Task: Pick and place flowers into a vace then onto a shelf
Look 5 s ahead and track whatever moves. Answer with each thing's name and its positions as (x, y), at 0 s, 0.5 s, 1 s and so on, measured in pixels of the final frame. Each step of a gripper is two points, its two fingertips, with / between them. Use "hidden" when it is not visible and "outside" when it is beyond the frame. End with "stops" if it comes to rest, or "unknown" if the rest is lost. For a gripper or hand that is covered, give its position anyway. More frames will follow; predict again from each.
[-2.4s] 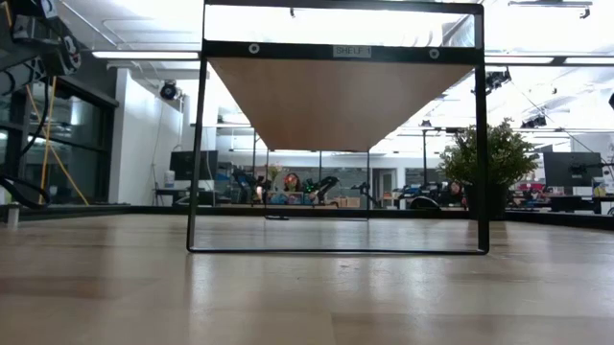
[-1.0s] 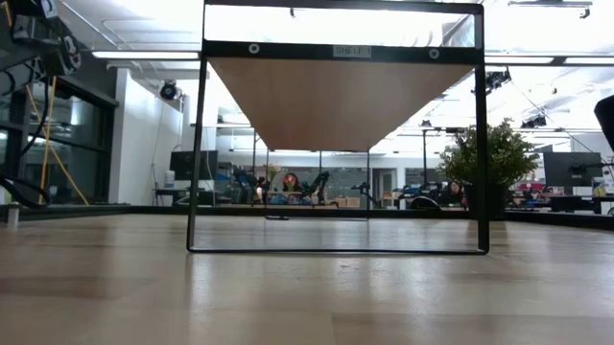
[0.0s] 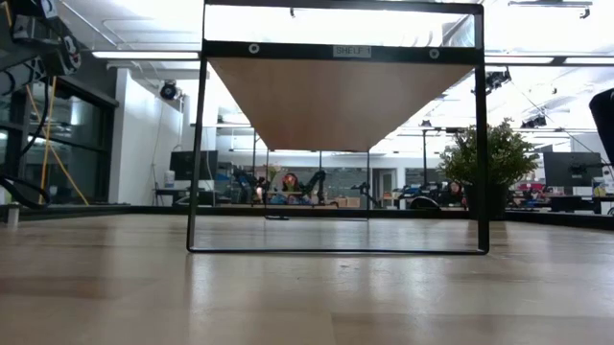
robot's right gripper: outside outside outside outside/(588, 89) outside/(576, 93) outside/(578, 89) outside/(571, 96) outside/(573, 100) outside/(578, 99) outside/(585, 98) outside/(599, 94)

